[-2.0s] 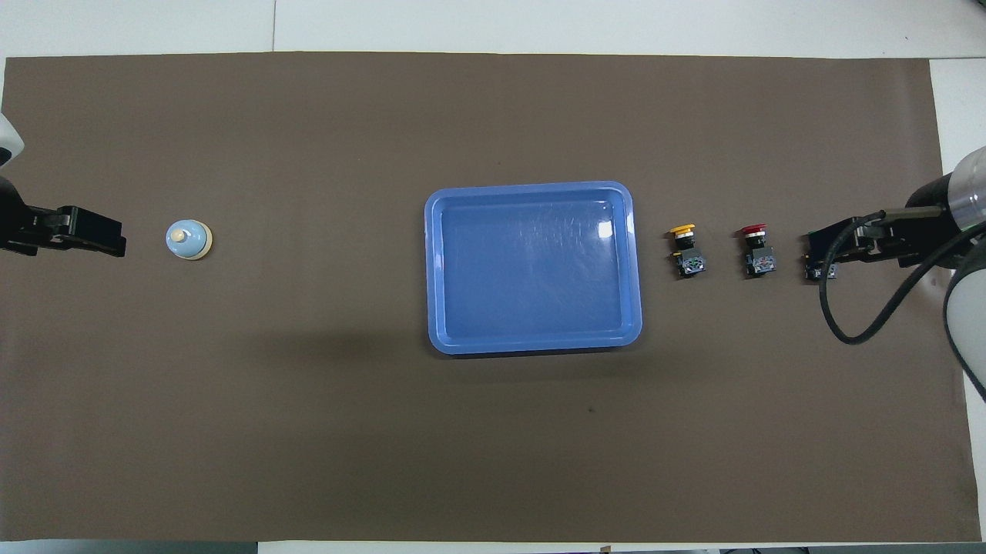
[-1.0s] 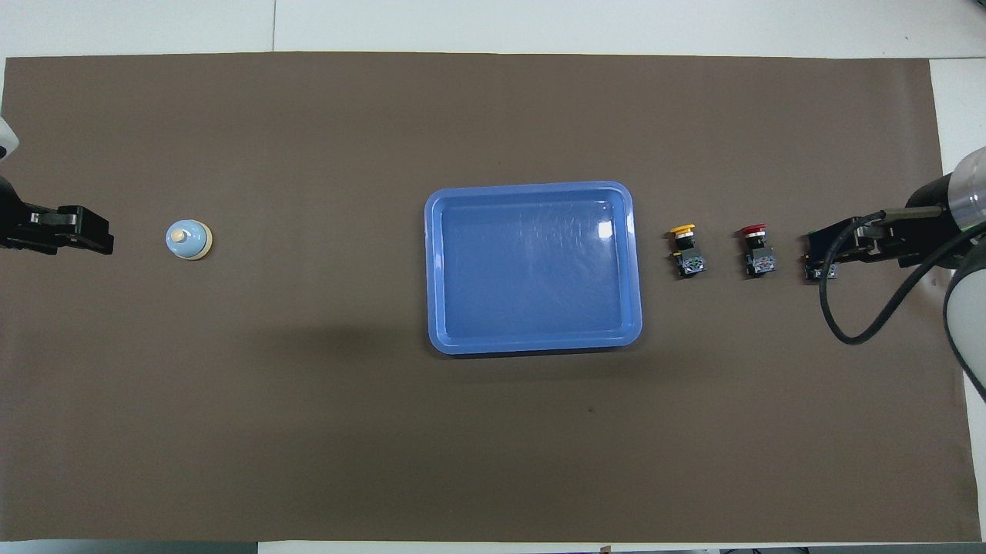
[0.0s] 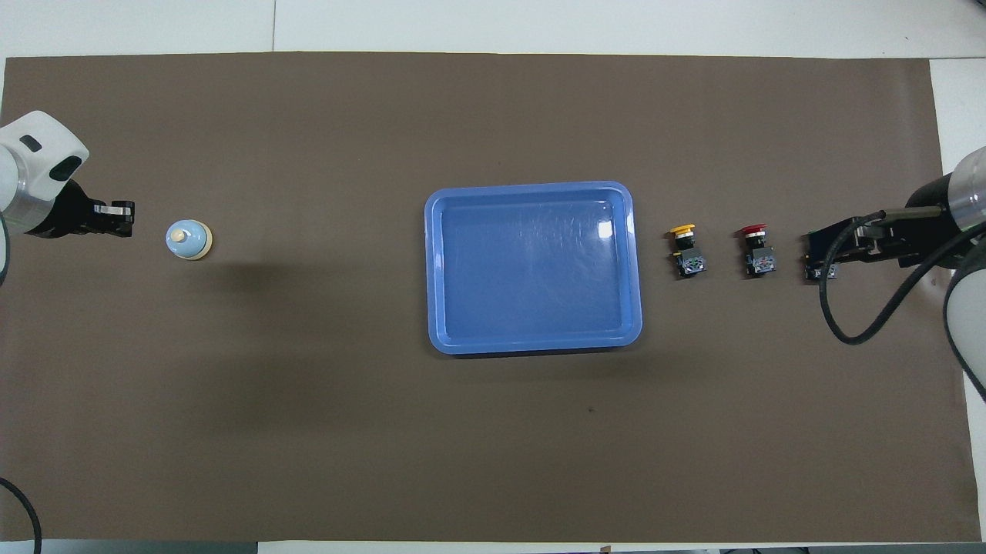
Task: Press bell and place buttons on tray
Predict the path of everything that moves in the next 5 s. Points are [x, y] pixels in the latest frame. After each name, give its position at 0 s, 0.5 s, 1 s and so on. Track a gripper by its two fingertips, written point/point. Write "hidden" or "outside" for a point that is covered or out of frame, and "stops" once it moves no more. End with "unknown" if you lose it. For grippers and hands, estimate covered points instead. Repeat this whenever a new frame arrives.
robot's left gripper: [122, 227]/[121, 227] [151, 224]/[150, 224] [175, 226]/[175, 226] [157, 227]/[152, 228] [121, 256]/[62, 258] [93, 294]/[10, 297] [94, 291]/[11, 294] [100, 272]/[21, 276] [110, 273]/[31, 276] [104, 273]/[23, 276] [103, 273]/[23, 276]
robot's right gripper: [901, 257]/[816, 259] [901, 257]/[816, 259] [901, 257]/[816, 259] [901, 257]/[816, 259] [901, 257]/[816, 259] [901, 257]/[816, 259] [927, 263]/[843, 261] [924, 266]/[846, 262] [881, 247]/[817, 242] [874, 272]/[815, 266] [872, 279]/[816, 274]

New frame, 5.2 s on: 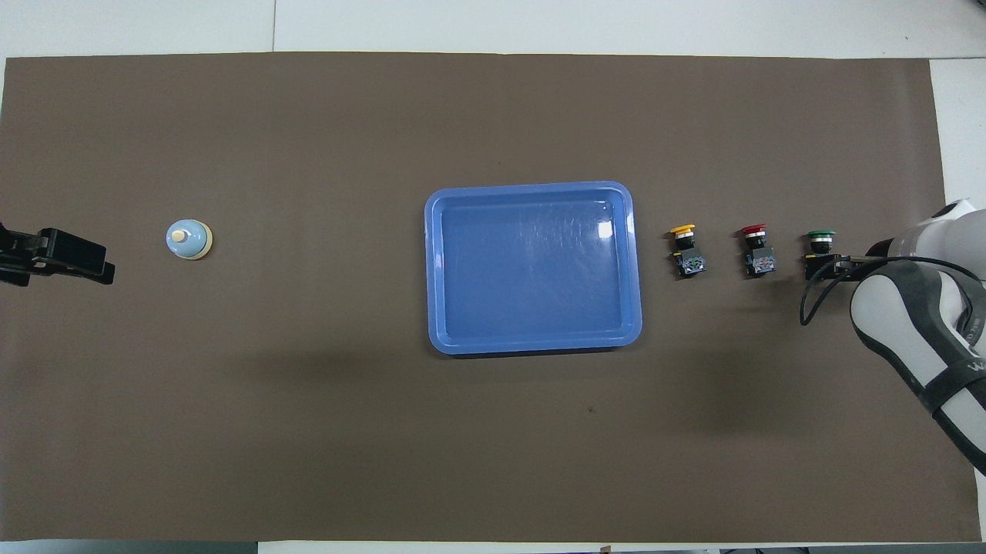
green push button: [821, 255] [830, 249] [796, 203] [701, 195] hidden [587, 256] [581, 262] stops
robot's right gripper: [861, 276]/[807, 271] [845, 263]/[821, 261] [808, 216]/[781, 216] [643, 235]/[617, 235] [614, 256]/[591, 257] [601, 272]/[576, 273] [675, 231]/[615, 230] [805, 215]/[745, 220] [783, 230]/[728, 235] [789, 245]/[736, 251] [784, 255]/[735, 260]

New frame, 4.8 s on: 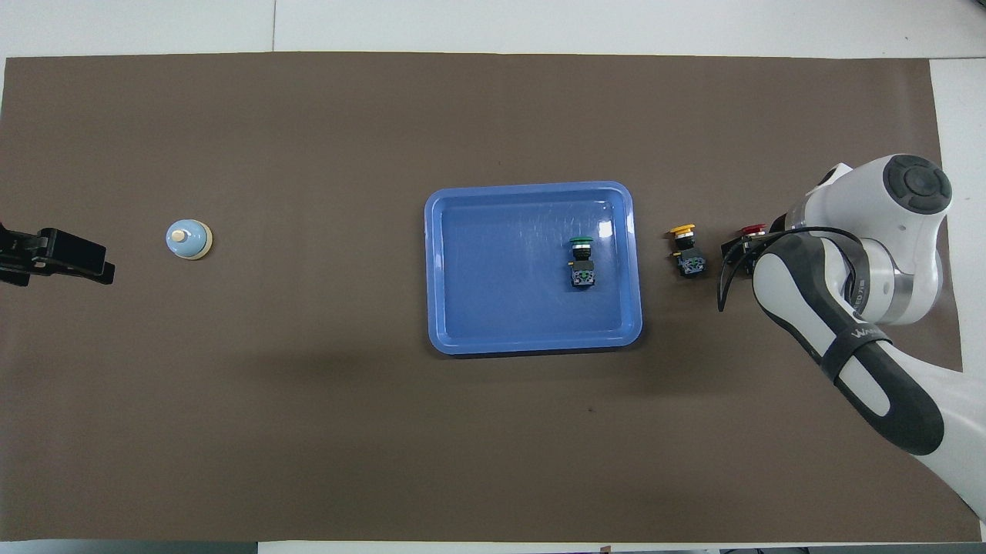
red push button: [756, 251] [753, 249] [699, 226] [630, 228] hidden hidden [524, 269] stops
robot's right gripper: [786, 253]/[734, 258] [774, 255]/[747, 258] [706, 238]/[681, 238] [536, 267]/[511, 264] [533, 270]/[510, 266] [538, 276]/[516, 273] [577, 262]/[521, 254] [719, 224]/[660, 230] [717, 255]/[663, 263] stops

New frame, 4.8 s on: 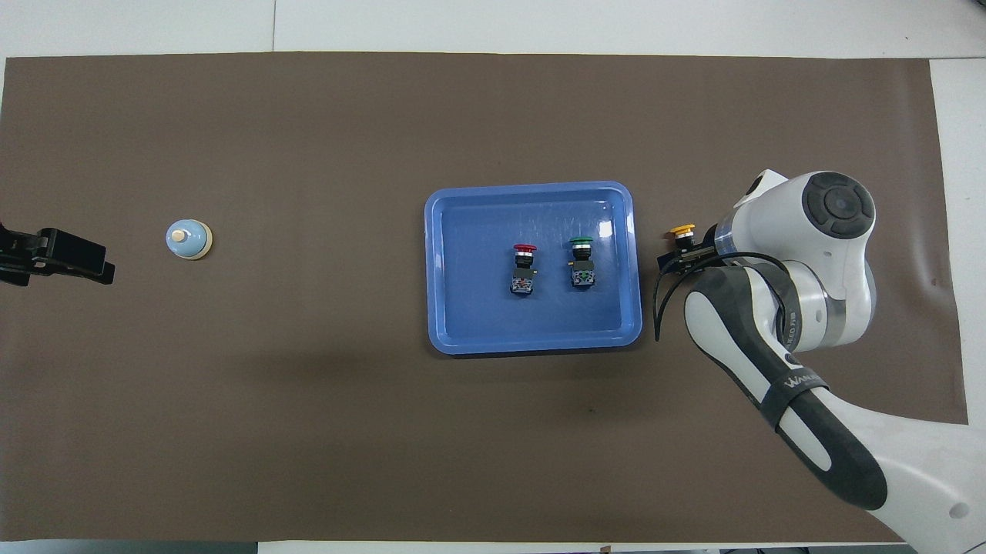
yellow push button: [687, 251] [687, 251] [690, 226] hidden hidden hidden [470, 272] stops
robot's right gripper: [722, 256]/[671, 268] [709, 257]/[673, 265] [704, 241]/[680, 243] [555, 243]/[530, 240] [506, 266]/[483, 263] [491, 284]/[467, 283] [519, 261]/[463, 260] [672, 214]/[600, 223] [844, 249]/[755, 255] [888, 252]/[803, 253] [906, 246]/[820, 247]

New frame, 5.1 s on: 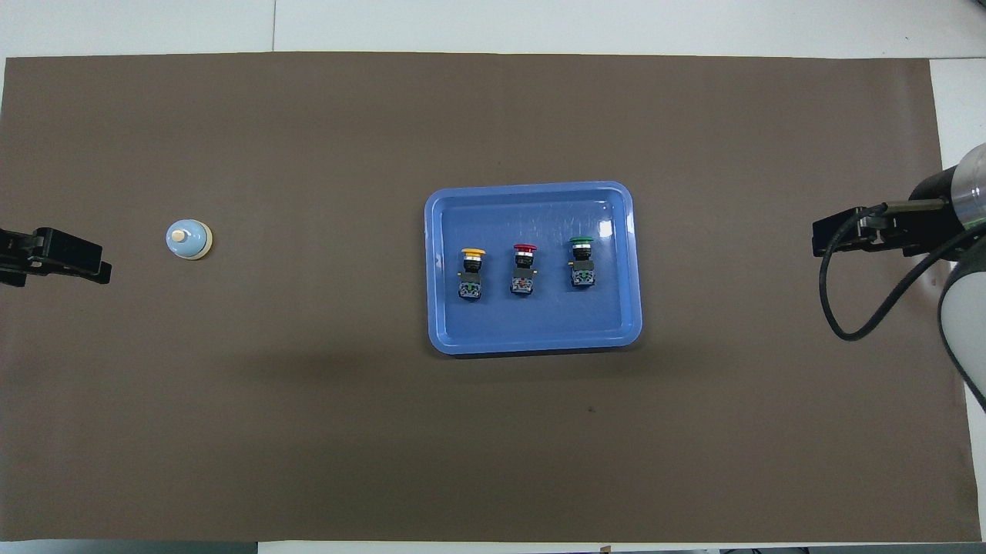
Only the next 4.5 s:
robot's left gripper: [97, 271]/[18, 279] [80, 275]/[62, 277] [139, 251]/[138, 251] [157, 234]/[156, 234] [172, 230]/[172, 230] [153, 224]/[142, 225] [134, 237]/[67, 242] [130, 270]/[53, 274] [125, 264]/[47, 268] [110, 251]/[29, 255]

